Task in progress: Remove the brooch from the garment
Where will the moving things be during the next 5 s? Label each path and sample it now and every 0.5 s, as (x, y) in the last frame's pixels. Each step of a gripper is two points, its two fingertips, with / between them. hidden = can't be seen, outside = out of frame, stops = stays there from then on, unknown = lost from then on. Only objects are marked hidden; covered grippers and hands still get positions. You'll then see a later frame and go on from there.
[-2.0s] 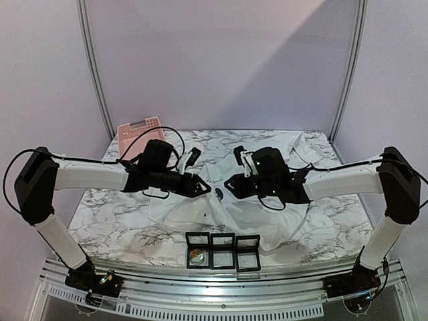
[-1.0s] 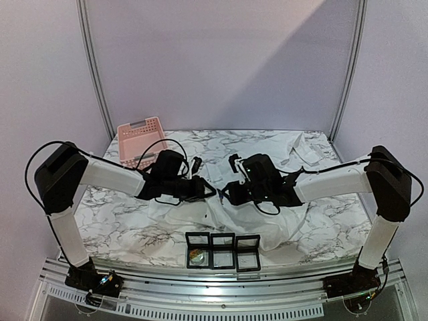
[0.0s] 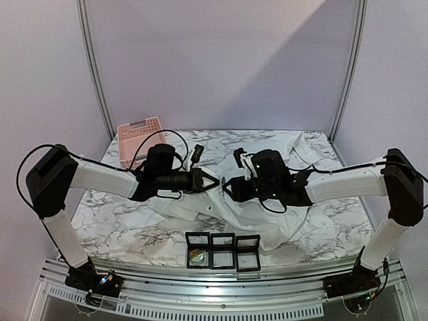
robot's left gripper: (219, 183)/(219, 183) (219, 183)/(219, 183) (218, 183)/(218, 183) (218, 183)/(218, 183) (218, 184)/(218, 184) (218, 184)/(218, 184) (212, 187)/(215, 186) (195, 185)/(207, 187) (201, 174)/(213, 184) (178, 159)/(196, 170) (212, 176)/(222, 189)
robot's right gripper: (223, 188)/(234, 185) (219, 187)/(227, 185) (223, 189)/(226, 188) (224, 189)/(224, 189) (219, 192)/(224, 191) (218, 192)/(221, 191) (223, 194)/(224, 194) (227, 191)/(227, 191) (231, 188)/(231, 187) stops

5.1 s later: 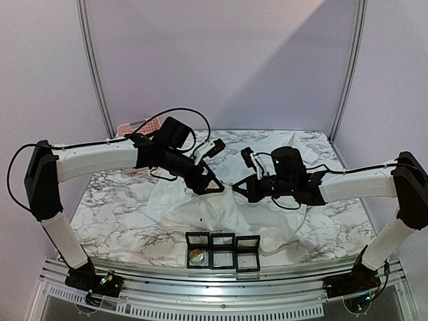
robot's left gripper: (215, 178)/(223, 190) (219, 190)/(223, 197) (221, 193)/(223, 197) (222, 197)/(223, 197) (223, 195)/(224, 196) (224, 192)/(224, 192) stops
robot's right gripper: (234, 187)/(234, 187) (231, 190)/(231, 190) (230, 192)/(230, 192) (230, 193)/(230, 193) (225, 192)/(234, 186) (230, 189)/(238, 181) (230, 189)/(236, 184) (230, 194)/(234, 191) (229, 193)/(231, 192) (233, 191)/(237, 188) (233, 189)/(235, 187)

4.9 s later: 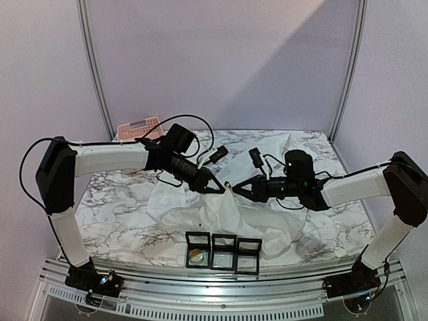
gold brooch: (229, 187) (227, 187) (229, 186) (238, 183) (245, 187) (252, 183) (249, 157) (237, 169) (231, 179) (229, 178) (227, 180)
robot's left gripper: (223, 191)/(223, 191) (223, 191)/(223, 191) (221, 189)/(224, 192) (202, 163)/(211, 169) (193, 150)/(204, 155) (186, 142)/(198, 147) (197, 147)/(206, 152) (216, 173)/(220, 177) (224, 184)/(226, 185) stops
robot's right gripper: (234, 189)/(236, 187) (231, 188)/(232, 187) (233, 187)/(233, 187) (242, 182)/(242, 182) (249, 185)/(249, 185) (257, 182)/(257, 182) (252, 152)/(252, 152) (241, 169)/(241, 169) (236, 176)/(236, 176) (232, 175)/(232, 175) (230, 178)/(230, 178)

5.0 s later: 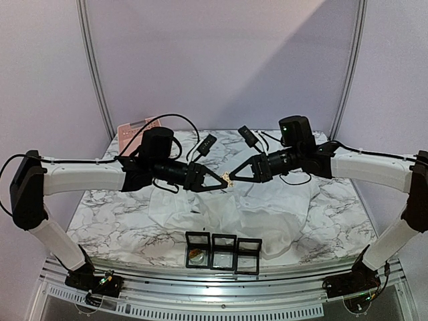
robot's left gripper: (227, 186)/(227, 186) (227, 186)/(227, 186) (221, 179)/(221, 179) (220, 181)/(220, 181) (220, 181)/(220, 181) (220, 181)/(220, 181) (220, 182)/(220, 182) (220, 182)/(220, 182) (220, 184)/(220, 184) (219, 187)/(219, 187) (219, 188)/(219, 188)
robot's right gripper: (230, 178)/(230, 178) (229, 180)/(230, 179) (240, 173)/(242, 170) (233, 186)/(235, 181) (225, 187)/(228, 183) (223, 187)/(225, 184) (223, 186)/(224, 183) (222, 185)/(224, 182) (221, 178)/(223, 177) (219, 181)/(221, 180) (218, 182)/(219, 181)

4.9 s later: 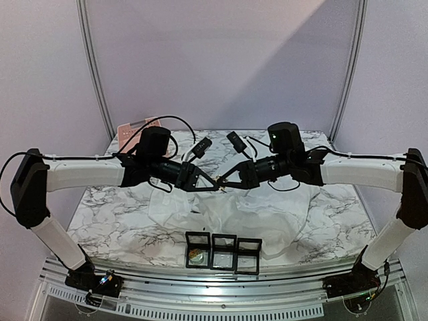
robot's right gripper: (218, 182)/(220, 182) (216, 183)/(217, 182) (217, 178)/(217, 178) (220, 175)/(223, 174) (223, 175)/(226, 172) (223, 178)/(226, 175) (222, 183)/(224, 181) (222, 182)/(223, 181) (221, 180)/(221, 180) stops

